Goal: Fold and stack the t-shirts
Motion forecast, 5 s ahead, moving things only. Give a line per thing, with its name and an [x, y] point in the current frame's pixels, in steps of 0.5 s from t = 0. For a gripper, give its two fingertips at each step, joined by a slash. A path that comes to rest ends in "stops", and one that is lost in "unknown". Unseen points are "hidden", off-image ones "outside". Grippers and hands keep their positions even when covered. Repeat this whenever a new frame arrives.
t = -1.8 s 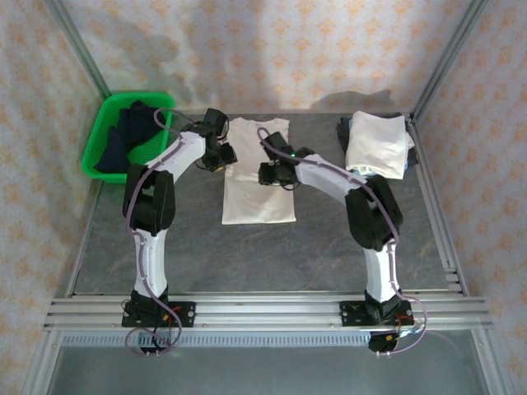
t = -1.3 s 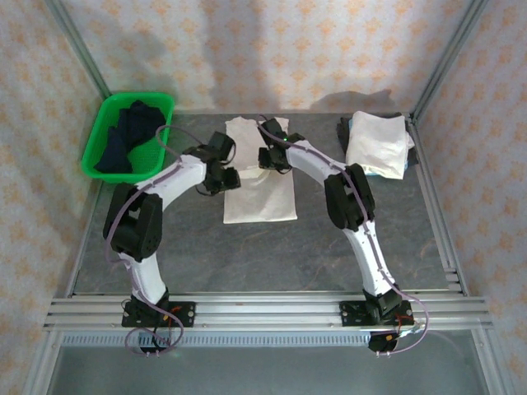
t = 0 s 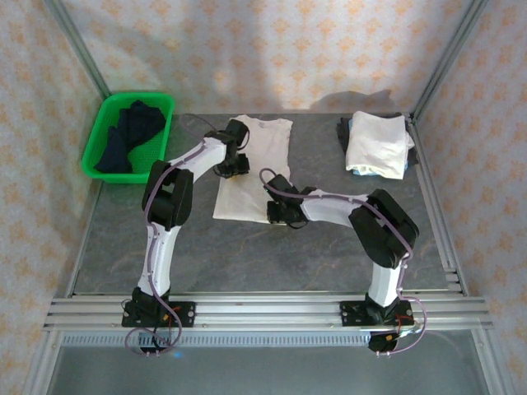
robot's left gripper: [237, 175]/[245, 173] [225, 177]/[238, 175] [224, 223]/[236, 221] [230, 222]/[232, 221] [237, 219]/[237, 219] [232, 216]/[232, 216] [226, 192]/[226, 192] [225, 165]/[225, 165] [231, 143]/[231, 143] [221, 141]/[230, 136] [243, 144]/[252, 142]
robot's right gripper: [271, 217]/[277, 216] [280, 222]/[292, 220] [282, 229]/[295, 229] [288, 230]/[293, 230] [295, 224]/[295, 224] [301, 217]/[301, 217] [293, 192]/[293, 192] [292, 166]/[292, 166] [289, 150]/[289, 150] [290, 136]/[300, 138] [277, 139]/[282, 139]

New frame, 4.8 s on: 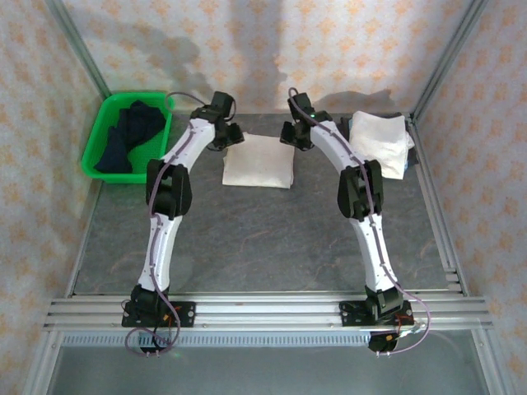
cream t-shirt: [259, 161] [253, 168] [247, 174] [245, 177] [245, 186] [244, 193] [243, 194] [242, 194] [244, 194] [252, 194] [261, 198]
robot's left gripper: [232, 143]/[242, 141] [237, 142]/[246, 139] [247, 146]/[258, 144] [247, 147]/[261, 145] [213, 162]/[230, 159] [206, 182]/[221, 180] [213, 183]/[226, 182] [215, 185]/[227, 183] [217, 184]/[228, 183] [219, 183]/[228, 182] [222, 184]/[231, 184]
robot's right gripper: [283, 139]/[290, 140] [276, 154]/[280, 154] [261, 212]/[267, 211] [278, 168]/[288, 168] [272, 185]/[278, 184] [275, 193]/[285, 194] [271, 193]/[280, 195] [265, 194]/[275, 196] [268, 195]/[270, 196] [279, 187]/[279, 187] [285, 197]/[292, 197]

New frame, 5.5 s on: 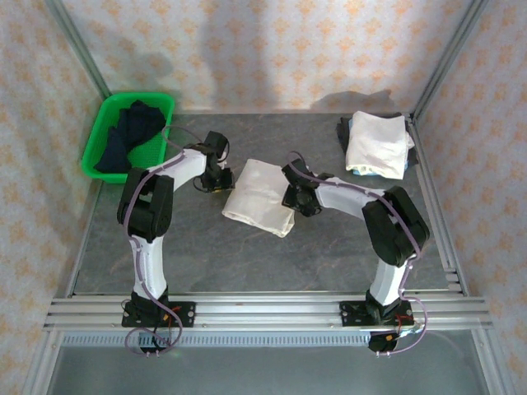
cream t-shirt: [261, 198] [262, 198] [282, 189] [317, 152] [351, 123] [367, 131] [375, 136] stops
robot's left gripper: [224, 189]/[233, 188] [226, 187]/[235, 186] [224, 188]/[232, 188] [209, 178]/[216, 177] [201, 180]/[209, 179] [201, 181]/[209, 180] [203, 188]/[211, 187] [206, 188]/[214, 186] [206, 188]/[214, 186] [206, 188]/[214, 186] [195, 179]/[214, 174]
robot's right gripper: [287, 203]/[298, 206] [285, 204]/[295, 206] [298, 192]/[298, 192] [324, 125]/[324, 125] [382, 100]/[382, 100] [400, 124]/[410, 123] [377, 130]/[400, 131] [384, 160]/[403, 166] [391, 126]/[406, 134] [383, 126]/[403, 140] [383, 131]/[410, 146]

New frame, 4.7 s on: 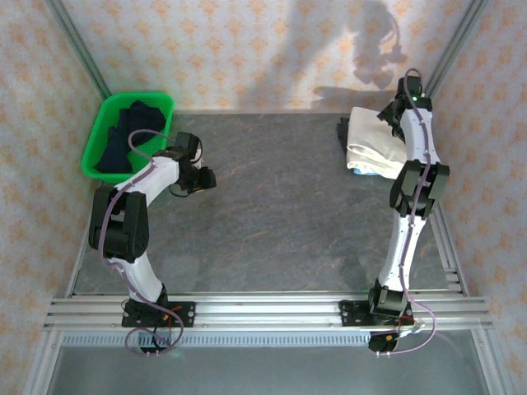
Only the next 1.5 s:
robot's left gripper: [206, 187]/[215, 185] [168, 176]/[195, 168] [153, 192]/[182, 189] [163, 184]/[191, 184]
robot's right gripper: [385, 120]/[407, 136] [364, 163]/[393, 174] [361, 187]/[389, 192] [361, 184]/[390, 189]

